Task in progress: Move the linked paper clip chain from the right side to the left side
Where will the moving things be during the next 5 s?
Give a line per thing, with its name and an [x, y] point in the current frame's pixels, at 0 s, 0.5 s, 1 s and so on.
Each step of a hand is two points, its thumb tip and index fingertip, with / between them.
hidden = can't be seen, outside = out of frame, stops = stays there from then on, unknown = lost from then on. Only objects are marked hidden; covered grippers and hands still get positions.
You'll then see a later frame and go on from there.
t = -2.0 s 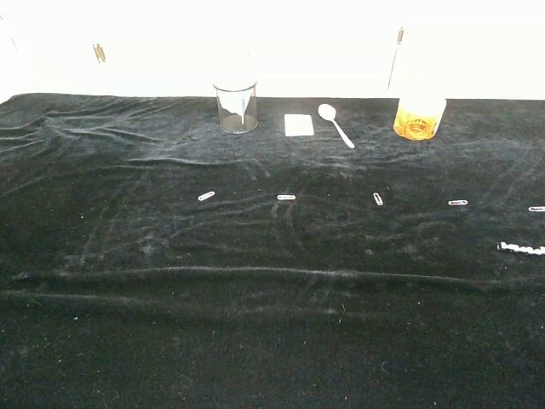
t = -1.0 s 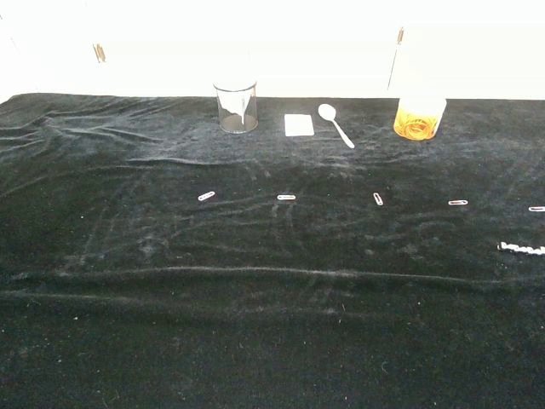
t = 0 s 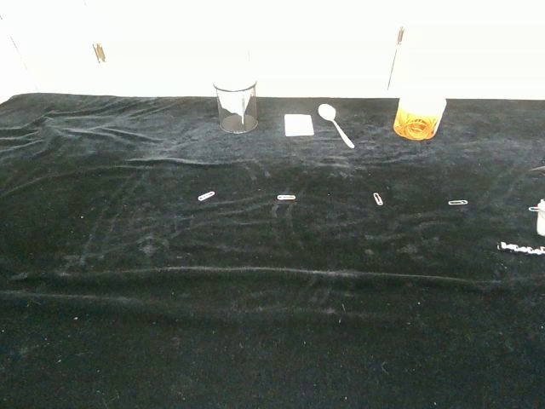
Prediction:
silver linked chain: [530, 250] [530, 250] [535, 253] [534, 240] [531, 213] [524, 179] [491, 182] [485, 193] [453, 174] [420, 183] [414, 190]
silver paper clip: [458, 203] [458, 203] [458, 203] [458, 203] [458, 203] [458, 203] [458, 203] [464, 199] [431, 180] [401, 190] [395, 197]
right hand: [543, 258]/[542, 234] [543, 262]/[534, 245] [543, 259]/[539, 249] [539, 246]/[541, 239] [533, 221]/[541, 213] [528, 187]/[534, 177] [497, 188]/[498, 179] [495, 197]/[495, 187] [460, 177]/[461, 169] [429, 186]/[428, 177] [424, 193]/[423, 184]

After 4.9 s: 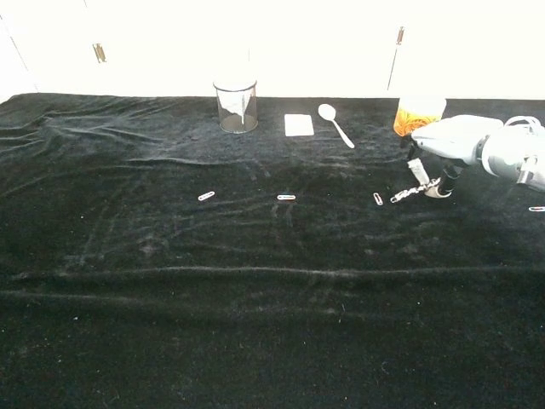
silver linked chain: [417, 189] [401, 191] [381, 188] [364, 196] [332, 230] [281, 257] [244, 237] [232, 228] stops
silver paper clip: [399, 197] [383, 198] [363, 196] [343, 206] [309, 244] [258, 274] [223, 247] [211, 239] stops
silver paper clip: [378, 199] [376, 199] [368, 193] [348, 203] [315, 240] [264, 270] [228, 245] [217, 235] stops
left hand: outside outside outside outside outside outside outside outside outside [47, 219]/[59, 173] [170, 215]/[172, 192]
right hand: [427, 193]/[426, 183] [411, 193]/[410, 185] [393, 192]/[393, 182] [375, 200]/[376, 190] [343, 232]/[343, 221] [296, 257]/[292, 248] [287, 241]/[246, 195] [313, 203]/[260, 138] outside outside outside

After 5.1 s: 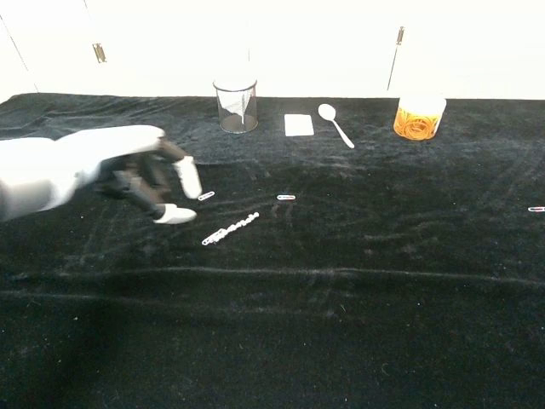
silver linked chain: [232, 228] [232, 228] [232, 228] [232, 228] [232, 228] [233, 228] [233, 228] [233, 228] [230, 227] [224, 214] [223, 186]
silver paper clip: [211, 239] [211, 239] [211, 239] [211, 239] [211, 239] [209, 233] [209, 233] [208, 232] [206, 229] [200, 218] [199, 191]
silver paper clip: [217, 235] [217, 235] [217, 235] [217, 235] [217, 235] [215, 232] [215, 232] [214, 231] [212, 229] [206, 216] [205, 189]
left hand: [194, 215]/[195, 196] [258, 225]/[258, 210] [252, 218]/[250, 205] [244, 222]/[244, 209] [244, 232]/[245, 218] [246, 241]/[249, 227] [245, 237]/[246, 225] [244, 233]/[244, 224] [240, 230]/[240, 225] [233, 216]/[233, 212] [231, 187]/[231, 183]

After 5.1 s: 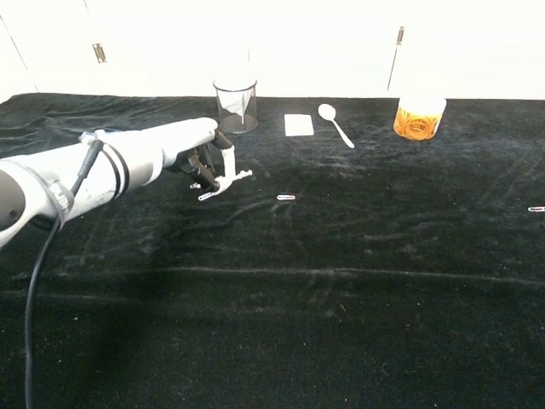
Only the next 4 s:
silver linked chain: [223, 180] [226, 169] [227, 185] [227, 188] [215, 183] [176, 190] [154, 193] [158, 224] [158, 224]
silver paper clip: [199, 185] [204, 175] [206, 191] [206, 194] [192, 191] [152, 202] [129, 203] [135, 226] [135, 226]
silver paper clip: [204, 183] [209, 173] [210, 189] [210, 193] [197, 189] [157, 199] [134, 201] [140, 226] [140, 226]
silver paper clip: [206, 196] [206, 196] [206, 196] [204, 195] [190, 193] [149, 203] [126, 206] [130, 233] [130, 233]
left hand: [231, 181]/[231, 176] [233, 169]/[232, 164] [235, 186]/[235, 182] [236, 187]/[236, 183] [224, 182]/[224, 178] [185, 188]/[186, 184] [158, 189]/[161, 169] [144, 205]/[156, 124] outside

